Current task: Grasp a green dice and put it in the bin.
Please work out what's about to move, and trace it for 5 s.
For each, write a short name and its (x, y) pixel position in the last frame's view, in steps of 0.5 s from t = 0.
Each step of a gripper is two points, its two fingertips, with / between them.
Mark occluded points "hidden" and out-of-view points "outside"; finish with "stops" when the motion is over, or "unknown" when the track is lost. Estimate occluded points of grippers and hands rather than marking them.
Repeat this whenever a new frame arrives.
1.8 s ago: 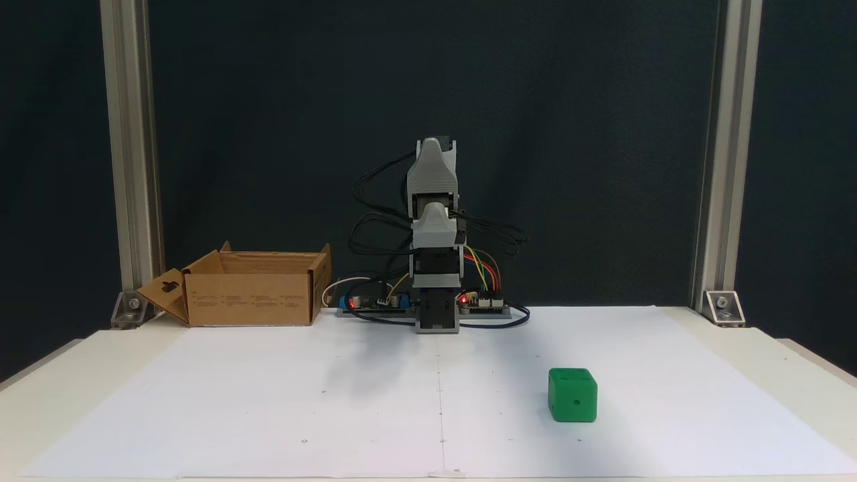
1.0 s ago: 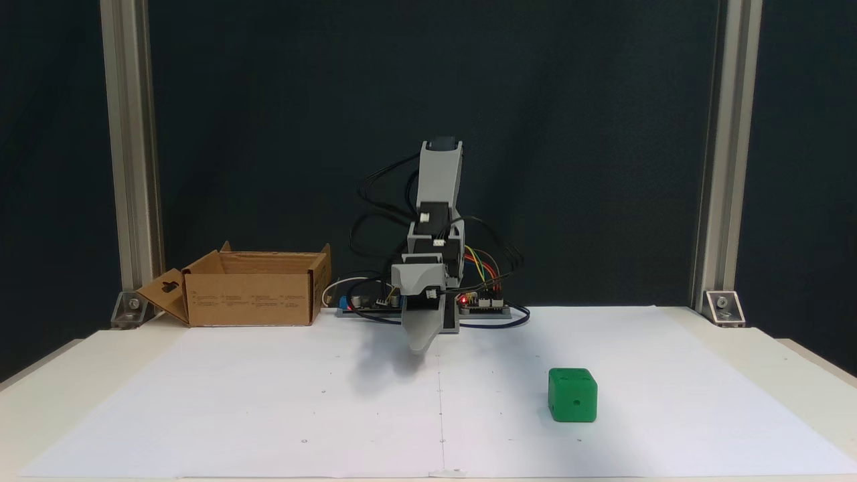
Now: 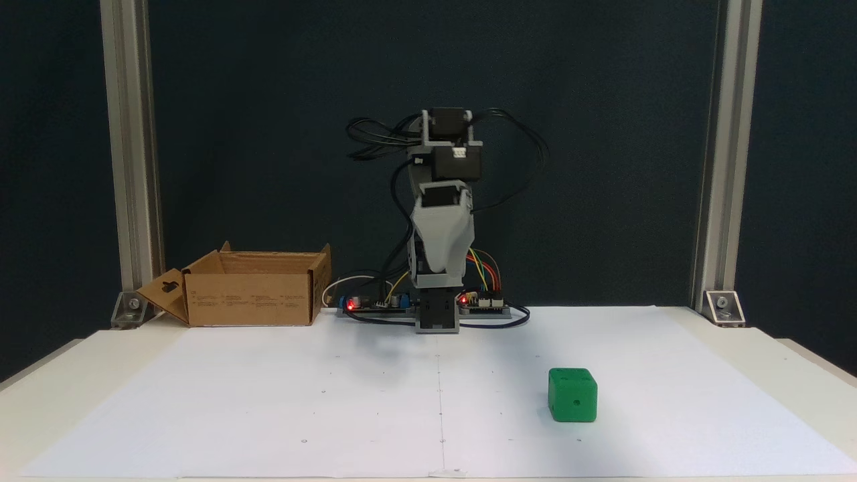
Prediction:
gripper: (434, 268)/(451, 273) (505, 269)/(504, 263) (526, 315)/(526, 302) (556, 312)/(554, 304) (571, 362)/(567, 346) (563, 382)/(562, 364) (573, 383)/(571, 367) (578, 412)/(575, 391) (580, 416)/(578, 396) (580, 420)/(578, 401) (577, 427)/(575, 410)

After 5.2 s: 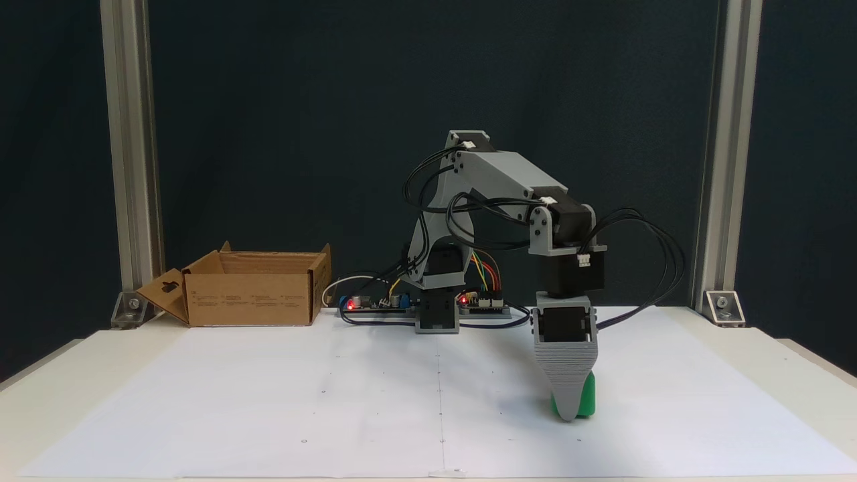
green dice: (572, 391) (557, 283) (533, 216) (351, 181) (258, 187) (268, 213) (278, 239) (283, 259) (271, 255) (264, 253) hidden
gripper: (569, 424)/(569, 412) (559, 333)/(561, 330) (537, 236)/(542, 243) (331, 186)/(352, 202) (233, 187)/(255, 199) (254, 220)/(274, 227) (272, 249)/(291, 253) (275, 269)/(295, 272) (263, 265)/(283, 270) (233, 248)/(266, 262) (218, 204)/(248, 231)

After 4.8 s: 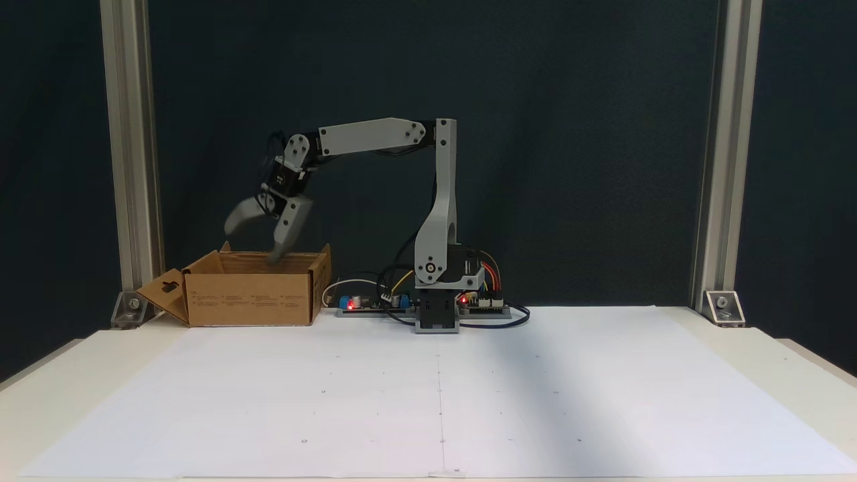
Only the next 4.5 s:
gripper: (227, 238)/(260, 258) (198, 176)/(233, 210) (257, 189)/(298, 228) (339, 238)/(367, 278) (390, 192)/(407, 246) (423, 160)/(435, 220) (398, 202)/(411, 258) (385, 216)/(398, 272) (388, 245)/(403, 297) (390, 231)/(403, 285)

